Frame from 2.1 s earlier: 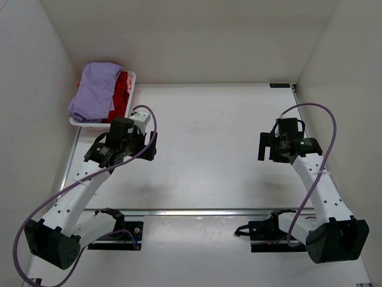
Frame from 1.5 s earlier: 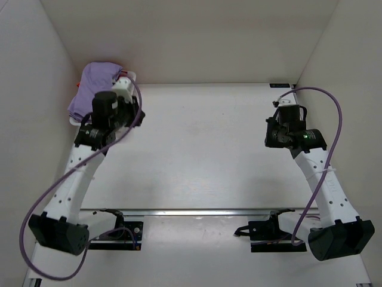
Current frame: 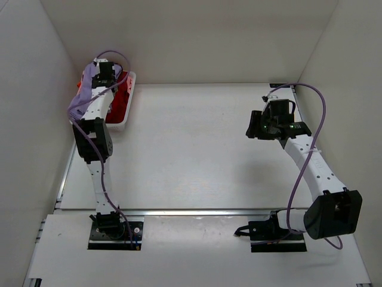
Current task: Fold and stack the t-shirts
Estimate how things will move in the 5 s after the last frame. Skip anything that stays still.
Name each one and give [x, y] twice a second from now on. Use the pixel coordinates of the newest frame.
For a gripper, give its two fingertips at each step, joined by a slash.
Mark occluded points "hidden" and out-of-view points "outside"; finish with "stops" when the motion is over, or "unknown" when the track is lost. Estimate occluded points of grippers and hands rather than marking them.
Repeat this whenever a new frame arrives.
purple t-shirt: [95, 91] [143, 101] [207, 135] [203, 163] [203, 163] [205, 153] [212, 134] [210, 137] [218, 108] [215, 90] [199, 98]
robot's left gripper: [103, 94]/[103, 94] [149, 25]/[149, 25] [172, 105]/[172, 105] [164, 131]/[164, 131] [163, 135]/[163, 135] [161, 130]/[161, 130] [161, 105]/[161, 105] [160, 117]/[160, 117] [181, 37]/[181, 37] [180, 62]/[180, 62] [142, 28]/[142, 28]
robot's right gripper: [247, 133]/[257, 134] [251, 138]/[262, 139] [253, 138]/[266, 139] [217, 158]/[232, 156] [219, 172]/[222, 172] [221, 153]/[223, 153] [240, 131]/[242, 131] [235, 147]/[237, 147] [305, 82]/[307, 83] [308, 76]/[310, 76] [306, 74]/[309, 73]

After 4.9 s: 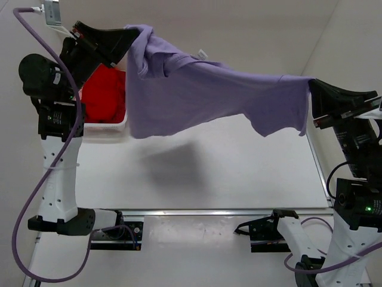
purple t-shirt: [203, 90] [202, 114] [229, 93] [219, 105] [212, 119] [208, 126] stops
robot's left gripper: [138, 29]/[138, 29] [178, 60]/[178, 60] [194, 41]/[194, 41] [161, 94]/[166, 87] [150, 103]/[157, 99] [169, 178]/[176, 175] [178, 186]/[185, 183] [181, 190]/[181, 190] [160, 176]/[160, 176] [158, 178]/[158, 178] [158, 174]/[158, 174]
robot's right gripper: [310, 75]/[313, 74] [284, 76]/[286, 76] [306, 51]/[309, 51] [195, 140]/[196, 139] [169, 166]/[178, 157] [225, 138]/[237, 138] [235, 137]/[247, 139] [247, 135]/[261, 139] [260, 130]/[274, 138] [265, 130]/[279, 139] [270, 129]/[271, 130]

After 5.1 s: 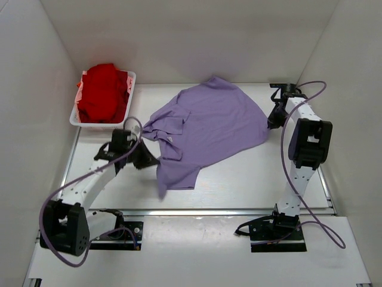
purple t-shirt: [205, 127] [213, 106] [217, 111] [209, 116] [204, 102] [204, 135] [204, 145] [203, 142] [202, 137] stops
robot's left gripper: [159, 161]/[159, 161] [126, 70]/[126, 70] [116, 52]/[116, 52] [135, 40]/[135, 40] [135, 79]/[135, 79] [153, 161]/[153, 161] [146, 173]/[146, 173] [138, 164]/[138, 164] [140, 150]/[140, 150] [142, 141]/[142, 141] [141, 139]/[144, 136]
robot's right gripper: [269, 127]/[271, 128] [318, 68]/[320, 69] [318, 57]/[320, 58] [289, 55]/[291, 56] [290, 81]/[292, 82] [271, 159]/[273, 160] [273, 178]/[275, 180] [276, 163]/[277, 164] [275, 157]/[276, 159] [274, 157]/[276, 158] [273, 152]/[280, 157]

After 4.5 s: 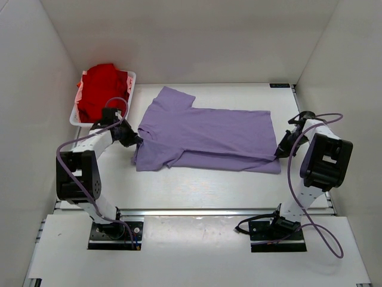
robot's left gripper: [142, 140]/[142, 140] [141, 139]/[144, 136] [142, 162]/[146, 159] [145, 162]/[145, 162] [143, 171]/[143, 171] [143, 162]/[143, 162] [143, 160]/[143, 160] [142, 155]/[142, 155] [141, 154]/[141, 154] [137, 155]/[137, 155] [134, 157]/[134, 157]
robot's right gripper: [275, 157]/[276, 158] [274, 152]/[281, 157] [273, 161]/[280, 164] [272, 172]/[274, 173] [276, 176]/[277, 177] [275, 158]/[281, 160] [272, 152]/[277, 154] [276, 150]/[278, 150] [280, 163]/[282, 164] [283, 171]/[285, 171] [283, 175]/[285, 176]

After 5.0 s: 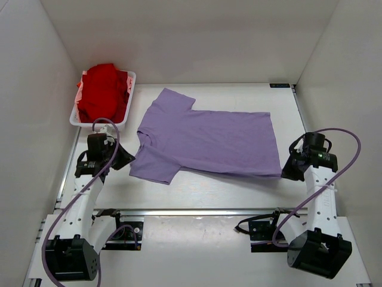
robot's left gripper: [134, 157]/[134, 157] [135, 172]/[141, 168] [133, 169]/[138, 167] [133, 166]/[133, 166] [131, 162]/[131, 162] [131, 150]/[131, 150] [137, 137]/[137, 137] [138, 133]/[143, 130] [152, 145]/[154, 144] [149, 158]/[151, 157] [149, 121]/[155, 118]
robot's right gripper: [283, 175]/[285, 176] [282, 177]/[284, 178] [281, 176]/[283, 177] [281, 176]/[282, 177] [281, 178]/[283, 179] [280, 173]/[282, 174] [282, 155]/[283, 156] [278, 142]/[286, 145] [265, 144]/[266, 145] [260, 154]/[262, 155] [255, 139]/[260, 141]

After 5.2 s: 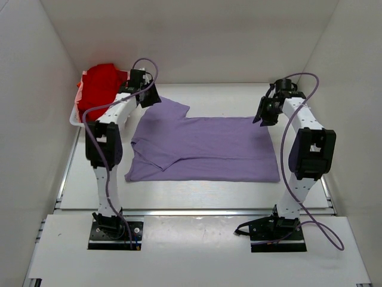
purple t-shirt: [199, 146] [199, 146] [199, 146] [199, 146] [199, 146] [199, 147] [201, 152] [202, 156] [202, 157] stops
robot's left gripper: [153, 104]/[160, 101] [150, 106]/[159, 103] [155, 109]/[155, 109] [155, 109]/[155, 109] [153, 108]/[153, 108] [150, 111]/[150, 111] [143, 123]/[143, 123] [141, 135]/[141, 135] [140, 140]/[140, 140] [138, 145]/[138, 145] [138, 151]/[138, 151]
robot's right gripper: [254, 122]/[261, 125] [256, 115]/[264, 118] [257, 115]/[267, 120] [259, 118]/[261, 119] [259, 118]/[260, 119] [263, 121]/[265, 121] [270, 135]/[272, 136] [272, 142]/[274, 143] [274, 149]/[275, 150] [273, 154]/[275, 155] [273, 156]/[275, 157]

